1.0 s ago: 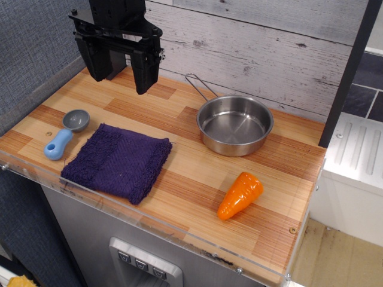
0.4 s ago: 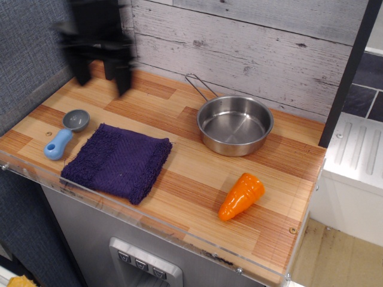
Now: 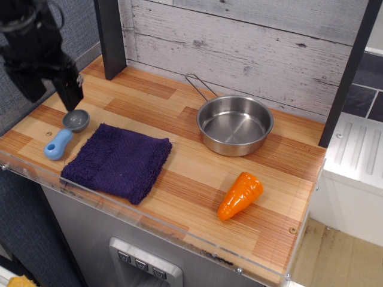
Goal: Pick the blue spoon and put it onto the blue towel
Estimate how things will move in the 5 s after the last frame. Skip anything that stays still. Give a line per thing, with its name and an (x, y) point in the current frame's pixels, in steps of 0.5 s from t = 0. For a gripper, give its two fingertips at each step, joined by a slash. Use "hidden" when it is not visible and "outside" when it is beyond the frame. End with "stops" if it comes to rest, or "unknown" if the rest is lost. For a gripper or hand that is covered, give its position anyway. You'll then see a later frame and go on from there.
blue-handled gray spoon: (67, 134) (68, 135) (71, 137) (74, 139) (70, 137) (73, 132) (98, 114) (120, 128) (122, 150) (123, 154) (123, 154)
black robot gripper: (34, 102)/(71, 111) (52, 130)/(85, 141) (54, 135)/(86, 145) (53, 135)/(82, 143) (56, 136)/(76, 142) (63, 133)/(76, 138) (88, 115)/(102, 120) (110, 129)/(125, 134) (111, 149)/(127, 155) (99, 107)/(133, 116) (90, 71)/(131, 81)

